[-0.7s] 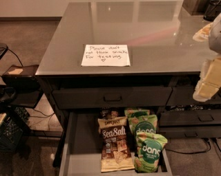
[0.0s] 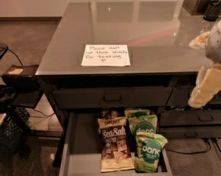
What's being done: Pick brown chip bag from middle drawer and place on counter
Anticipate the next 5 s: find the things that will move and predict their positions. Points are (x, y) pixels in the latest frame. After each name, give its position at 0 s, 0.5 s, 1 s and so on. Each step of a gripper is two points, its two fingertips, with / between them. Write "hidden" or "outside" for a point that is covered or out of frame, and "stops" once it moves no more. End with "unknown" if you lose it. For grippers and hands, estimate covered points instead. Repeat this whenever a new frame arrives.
robot gripper: (190, 45)/(191, 105) (173, 65)/(172, 122) (157, 86)/(154, 140) (148, 99)/(144, 150) (137, 105)/(135, 153) (126, 112)/(124, 157) (122, 114)/(120, 157) (120, 117)/(118, 156) (122, 119)/(117, 155) (122, 122)/(116, 153) (121, 124)/(115, 152)

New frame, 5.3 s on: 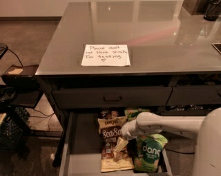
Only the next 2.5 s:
brown Sea Salt chip bag: (115, 145) (115, 148) (115, 149) (115, 149) (115, 148) (115, 146)
robot gripper: (119, 125)/(115, 151) (116, 128)/(112, 147) (112, 131)/(110, 145) (113, 134)/(113, 140) (113, 132)/(114, 138) (114, 130)/(115, 136)

